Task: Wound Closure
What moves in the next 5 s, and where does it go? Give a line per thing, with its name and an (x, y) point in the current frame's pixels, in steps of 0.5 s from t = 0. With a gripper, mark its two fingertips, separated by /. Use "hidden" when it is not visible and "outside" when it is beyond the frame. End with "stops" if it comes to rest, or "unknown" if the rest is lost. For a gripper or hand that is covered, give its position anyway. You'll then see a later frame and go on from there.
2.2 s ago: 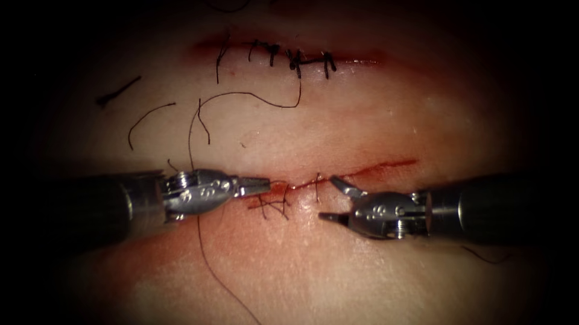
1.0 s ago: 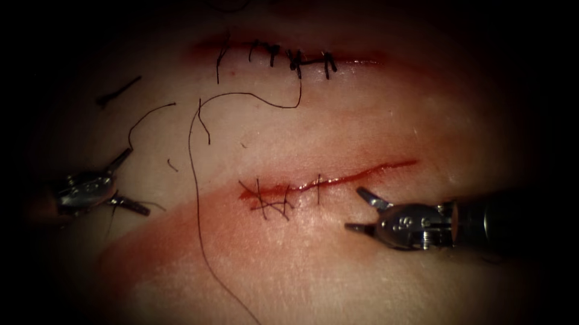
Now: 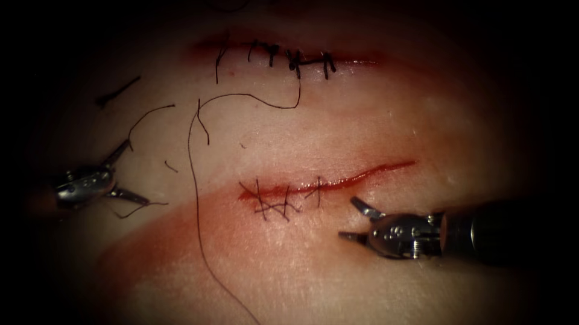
short black suture offcut: (140, 209) (85, 232) (116, 201) (126, 196) (126, 196) (126, 198) (133, 191) (141, 186) (144, 185) (148, 185) (153, 187)
left gripper: (128, 141)/(148, 202) (100, 145)/(123, 211) (111, 112)/(135, 159) (121, 104)/(146, 151) (123, 104)/(148, 152) (126, 107)/(151, 156) (114, 103)/(137, 153) (111, 114)/(129, 160) (120, 141)/(135, 176) (130, 167)/(141, 192) (136, 179)/(143, 194)
right gripper: (352, 199)/(338, 235) (352, 200)/(338, 236) (325, 213)/(311, 251) (224, 217)/(211, 258) (132, 190)/(120, 229) (120, 191)/(114, 210) (128, 192)/(123, 215) (141, 189)/(132, 224) (144, 187)/(133, 223) (146, 186)/(133, 222) (152, 187)/(137, 223)

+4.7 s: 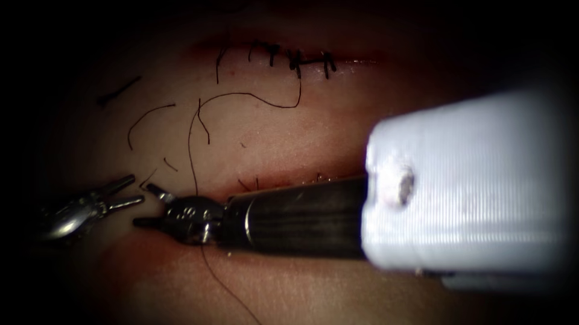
short black suture offcut: (149, 185) (155, 188) (159, 196) (162, 210) (164, 225) stops
long black suture thread: (222, 181) (222, 181) (222, 181) (222, 181) (222, 181) (222, 181) (222, 181) (222, 181) (222, 181) (222, 181) (235, 173)
left gripper: (134, 178)/(144, 199) (137, 179)/(142, 191) (138, 182)/(143, 197) (134, 188)/(146, 225) (130, 195)/(150, 253) (111, 192)/(133, 258) (140, 163)/(165, 230) (183, 171)/(202, 235) (214, 213)/(220, 274) (244, 256)/(237, 314) (266, 208)/(259, 250)
right gripper: (147, 185)/(133, 222) (155, 188)/(140, 224) (173, 196)/(158, 233) (206, 213)/(192, 250) (239, 230)/(226, 267) (255, 236)/(242, 274) (319, 244)/(304, 283) (362, 252)/(346, 291) (368, 257)/(352, 296) (374, 263)/(358, 301) (375, 264)/(359, 303)

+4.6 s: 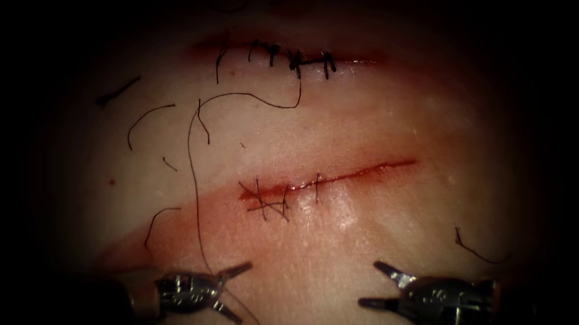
long black suture thread: (222, 181) (238, 172) (255, 163) (272, 149) (279, 132) (269, 139) (242, 149) (236, 152) (240, 152) (244, 153) (262, 141)
left gripper: (251, 265)/(241, 321) (270, 194)/(263, 232) (289, 123)/(286, 143) (313, 49)/(313, 54) (324, 0)/(329, 17) (284, 2)/(298, 50) (204, 52)/(220, 128) (191, 63)/(209, 144) (186, 69)/(207, 151) (179, 78)/(202, 161) (189, 119)/(213, 200)
right gripper: (375, 264)/(359, 302) (375, 265)/(359, 304) (375, 266)/(359, 305) (374, 267)/(358, 306) (369, 269)/(353, 308) (367, 270)/(351, 309) (352, 268)/(334, 307) (293, 243)/(274, 283) (283, 223)/(271, 251) (288, 206)/(283, 217) (317, 135)/(316, 141)

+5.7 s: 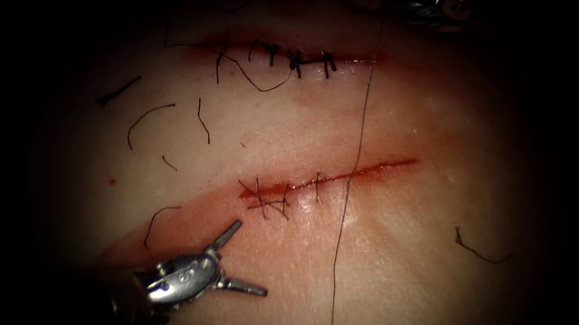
long black suture thread: (297, 113) (286, 116) (275, 119) (266, 121) (266, 119) (267, 117) (267, 103) (267, 88) (271, 78) (290, 83) (309, 88)
curved silver suture needle: hidden hidden hidden hidden hidden hidden hidden hidden (327, 229) (339, 232) (351, 235)
left gripper: (241, 221)/(267, 292) (271, 234)/(292, 297) (302, 246)/(317, 302) (330, 258)/(339, 304) (344, 265)/(349, 291) (359, 273)/(359, 279) (364, 212)/(364, 219) (368, 152)/(368, 158) (368, 112)/(369, 122) (348, 155)/(353, 180) (329, 197)/(337, 238)
right gripper: (380, 5)/(379, 11) outside outside outside outside (355, 18)/(353, 24) (372, 101)/(365, 119) (390, 184)/(377, 215) (403, 251)/(386, 291) (403, 255)/(386, 295) (403, 259)/(386, 299)

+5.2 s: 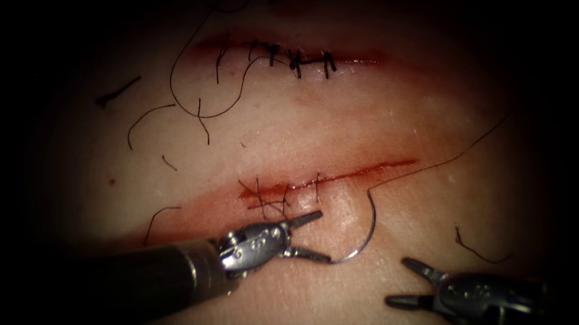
long black suture thread: (317, 90) (317, 90) (317, 90) (325, 157) (327, 192) (326, 184) (326, 179) (321, 181) stops
curved silver suture needle: (356, 237) (356, 237) (355, 231) (348, 221) (338, 205) (336, 199) (337, 200) (338, 202) (338, 206) (334, 206) (333, 214)
left gripper: (321, 214)/(330, 261) (337, 242)/(342, 278) (339, 238)/(344, 261) (330, 235)/(334, 250) (317, 224)/(321, 235) (315, 218)/(318, 229) (316, 219)/(318, 231) (316, 222)/(318, 233) (314, 225)/(317, 236) (311, 226)/(314, 237) (301, 207)/(315, 259)
right gripper: (403, 261)/(385, 301) (401, 262)/(383, 302) (397, 265)/(379, 307) (401, 243)/(378, 280) (403, 198)/(374, 228) (376, 168)/(350, 192) (355, 165)/(332, 188) (339, 182)/(315, 205) (337, 182)/(318, 201) (328, 186)/(321, 195) (327, 186)/(324, 193)

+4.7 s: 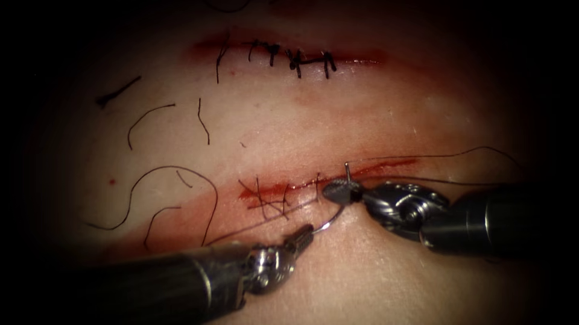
long black suture thread: (321, 184) (321, 179) (321, 167) (319, 161) (318, 158) (318, 159) (320, 163) (320, 170) (318, 181) (317, 188) (317, 190)
curved silver suture needle: (333, 207) (333, 219) (345, 227) (348, 216) (347, 211) (341, 216) (332, 227) (325, 237) (323, 241) stops
left gripper: (310, 227)/(313, 237) (295, 193)/(316, 274) (286, 187)/(308, 265) (295, 196)/(314, 268) (308, 204)/(324, 266) (326, 209)/(341, 256) (337, 220)/(345, 244) (339, 231)/(343, 240) stops
right gripper: (325, 187)/(322, 192) (329, 186)/(326, 193) (330, 186)/(329, 197) (328, 174)/(329, 188) (324, 171)/(326, 187) (317, 182)/(319, 198) (307, 194)/(310, 211) (304, 206)/(308, 224) (307, 199)/(313, 233) (307, 188)/(313, 234) (302, 190)/(308, 231)

